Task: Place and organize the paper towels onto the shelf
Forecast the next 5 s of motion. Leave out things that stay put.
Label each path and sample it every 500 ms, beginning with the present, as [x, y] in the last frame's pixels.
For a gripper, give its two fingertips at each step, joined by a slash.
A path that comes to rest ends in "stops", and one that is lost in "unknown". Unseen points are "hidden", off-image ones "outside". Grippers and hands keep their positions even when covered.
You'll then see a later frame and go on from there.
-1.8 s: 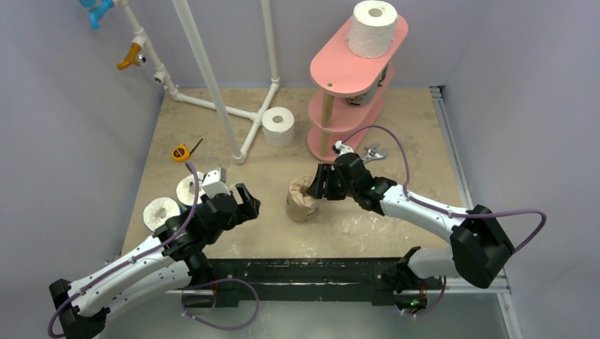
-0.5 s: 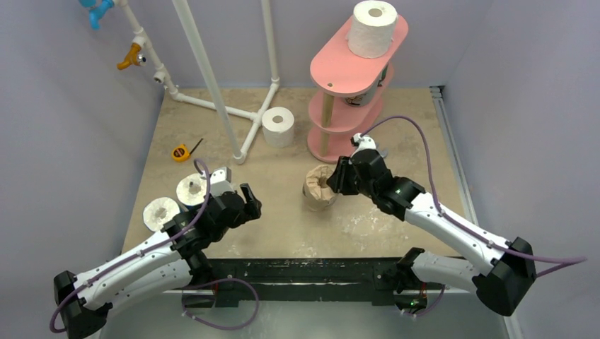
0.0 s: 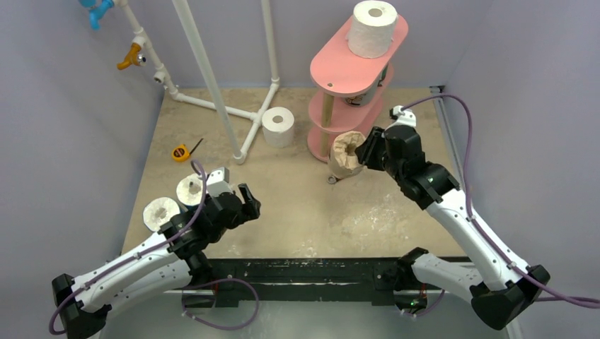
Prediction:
brown paper-wrapped roll: [347, 155] [354, 129] [356, 115] [354, 114] [351, 114] [351, 113] [352, 114] [355, 116] [357, 118] [353, 119] [351, 115]
robot's right gripper: [358, 149]/[366, 151] [367, 126]/[375, 129] [370, 110]/[377, 115] [368, 102]/[374, 107] [365, 96]/[371, 101] [364, 95]/[369, 99] [367, 95]/[371, 98] [368, 101]/[369, 103] [378, 101]/[379, 102] [371, 104]/[372, 106] [369, 98]/[370, 99]

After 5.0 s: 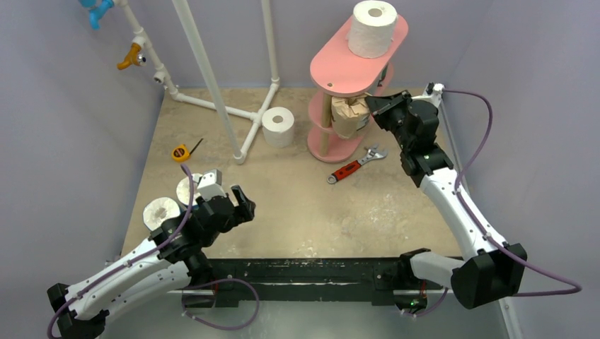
robot's right gripper: [369, 97]/[370, 99] [368, 96]/[369, 97] [370, 91]/[370, 93] [367, 91]/[367, 93] [365, 88]/[368, 98] [364, 90]/[371, 105] [366, 93]/[378, 110] [369, 114]/[390, 120] [351, 127]/[380, 124] [345, 126]/[373, 122] [342, 119]/[368, 117]

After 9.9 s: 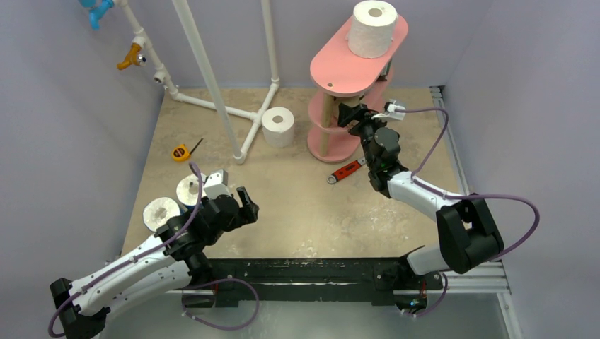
robot's left gripper: [234, 212]/[257, 207] [234, 213]/[256, 208] [235, 213]/[257, 208] [235, 212]/[257, 208] [235, 212]/[257, 208] [233, 212]/[256, 206] [226, 204]/[250, 198] [221, 200]/[245, 191] [182, 209]/[202, 187] [189, 215]/[202, 190] [188, 212]/[198, 186]
robot's right gripper: [342, 104]/[362, 109] [345, 107]/[365, 112] [348, 112]/[369, 117] [347, 114]/[369, 119] [352, 116]/[378, 121] [358, 140]/[385, 144] [345, 175]/[368, 181] [338, 189]/[359, 195] [333, 192]/[353, 195] stops

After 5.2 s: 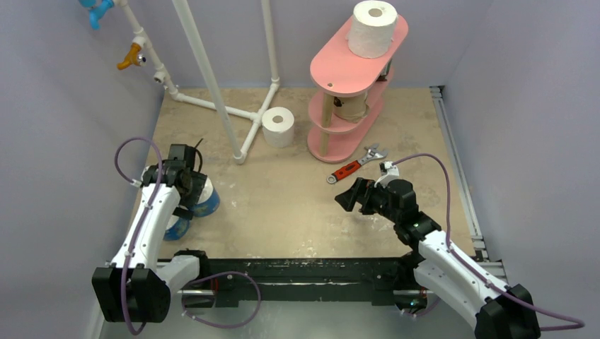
blue-wrapped white roll: [201, 196] [201, 196] [202, 196] [206, 195] [232, 196] [272, 197] [303, 196] [314, 203] [323, 210] stops
robot's left gripper: [191, 213]/[200, 188] [185, 217]/[191, 192] [192, 213]/[197, 195] [196, 209]/[201, 195] [202, 206]/[210, 194] [246, 204]/[260, 201] [293, 190]/[306, 194] [308, 196]/[320, 202] [307, 195]/[328, 205] [278, 177]/[307, 184] [248, 202]/[275, 202]
robot's right gripper: [336, 197]/[356, 198] [336, 197]/[356, 198] [337, 198]/[358, 200] [337, 197]/[358, 199] [337, 192]/[358, 194] [341, 183]/[364, 187] [353, 184]/[376, 193] [353, 186]/[377, 196] [354, 187]/[377, 196] [345, 191]/[368, 195] [331, 203]/[352, 202]

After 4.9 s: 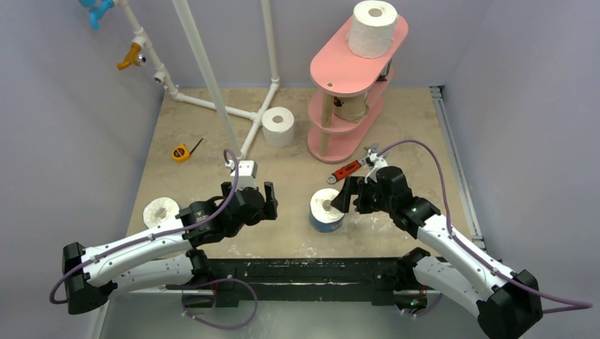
blue-wrapped white roll: [327, 210] [328, 210] [332, 205] [347, 174] [363, 150] [367, 139] [377, 130] [375, 119] [373, 119] stops
robot's left gripper: [249, 201]/[276, 202] [248, 205]/[274, 204] [247, 208]/[273, 207] [243, 210]/[269, 208] [240, 211]/[265, 210] [238, 214]/[263, 212] [239, 215]/[264, 214] [241, 217]/[267, 216] [244, 215]/[270, 215] stops
robot's right gripper: [332, 203]/[353, 202] [328, 206]/[349, 205] [336, 201]/[348, 202] [358, 169]/[370, 173] [372, 143]/[382, 151] [374, 136]/[383, 145] [386, 127]/[393, 138] [381, 116]/[386, 126] [378, 115]/[384, 125] [376, 107]/[384, 122] [373, 112]/[380, 125]

